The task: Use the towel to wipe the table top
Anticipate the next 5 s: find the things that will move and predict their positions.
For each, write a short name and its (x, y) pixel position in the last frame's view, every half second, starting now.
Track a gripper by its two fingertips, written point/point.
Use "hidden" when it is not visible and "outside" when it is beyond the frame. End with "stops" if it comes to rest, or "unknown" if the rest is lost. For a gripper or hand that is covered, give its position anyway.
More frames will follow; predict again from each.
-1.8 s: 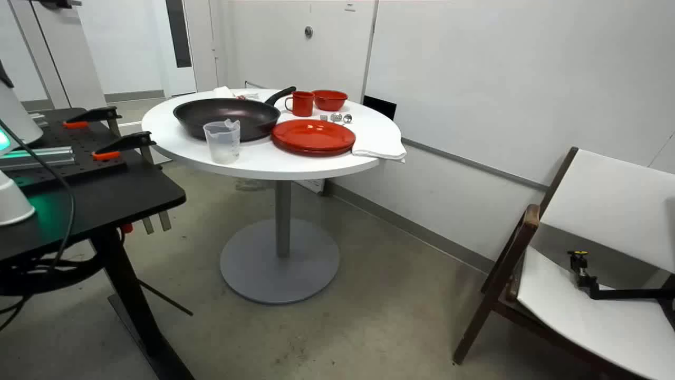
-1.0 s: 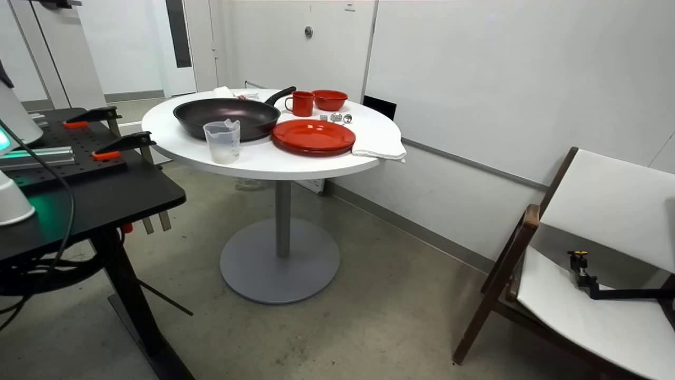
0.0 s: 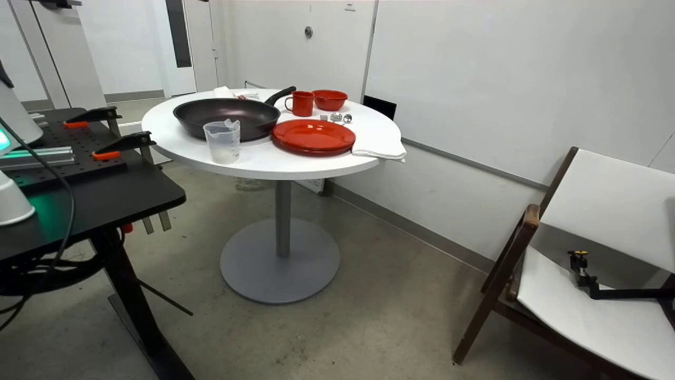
gripper: outside (263, 14)/(235, 20) (269, 28)/(242, 33) (261, 34)/(235, 37) (250, 40)/(225, 43) (266, 67)/(246, 68) (263, 71)/(246, 70) (247, 64)/(230, 61) stops

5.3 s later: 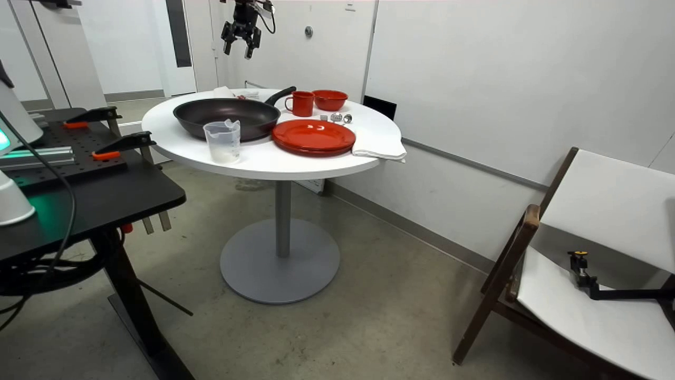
white towel with red markings: (235, 96) (235, 96) (235, 96) (235, 96) (235, 96) (235, 96) (235, 96) (236, 96) (237, 95) (248, 92) (255, 91)
gripper: (247, 61)/(227, 57) (251, 74)/(233, 69) (250, 80)/(234, 73) (251, 91)/(236, 85) (251, 97)/(237, 91) (250, 102)/(236, 96) (249, 105)/(236, 99) (245, 106)/(240, 103) (244, 103)/(243, 103) (255, 91)/(254, 90) (260, 80)/(259, 79)

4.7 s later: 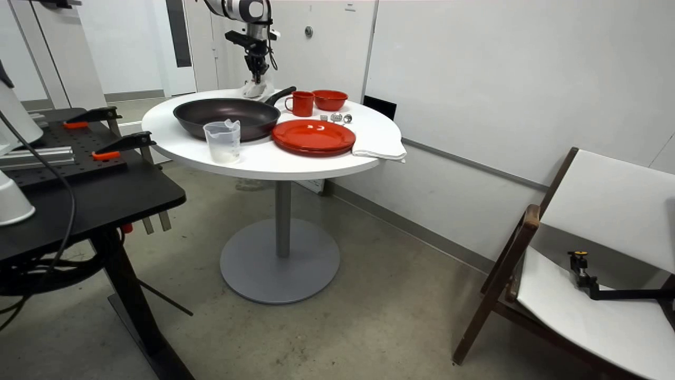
white towel with red markings: (254, 91) (255, 92) (257, 93) (255, 94) (249, 93) (243, 92) (236, 90) (242, 92) (255, 94) (245, 93) (232, 93)
gripper: (258, 86)/(257, 85) (262, 77)/(261, 76) (261, 86)/(260, 85) (261, 95)/(260, 94) (259, 100)/(257, 100) (245, 95)/(244, 95) (237, 91)/(235, 90) (245, 93)/(243, 93) (260, 99)/(259, 98) (250, 100)/(249, 100) (235, 98)/(233, 97)

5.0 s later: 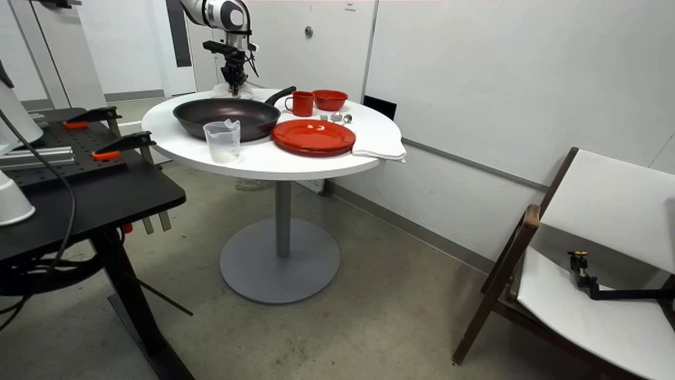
white towel with red markings: (232, 93) (229, 92) (226, 92) (231, 92) (238, 93) (219, 93) (204, 94) (197, 95) (204, 97) (216, 97) (215, 96)
gripper: (235, 98)/(233, 97) (219, 95)/(218, 94) (220, 98)/(218, 97) (240, 102)/(239, 101) (247, 103)/(246, 103) (225, 99)/(224, 98) (208, 92)/(207, 91) (209, 95)/(207, 94) (217, 97)/(215, 97) (226, 98)/(224, 98) (216, 94)/(214, 93)

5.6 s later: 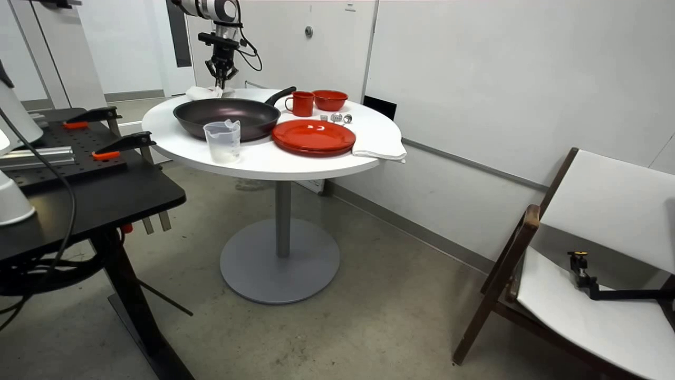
white towel with red markings: (209, 94) (238, 93) (255, 93) (253, 93) (238, 93) (230, 93) stops
gripper: (221, 92)/(220, 92) (246, 100)/(245, 100) (269, 100)/(267, 100) (260, 101)/(259, 101) (241, 98)/(239, 97) (232, 97)/(231, 97) (233, 95)/(231, 94) (233, 98)/(229, 97) (239, 97)/(228, 94) (242, 81)/(229, 78) (257, 61)/(244, 60)

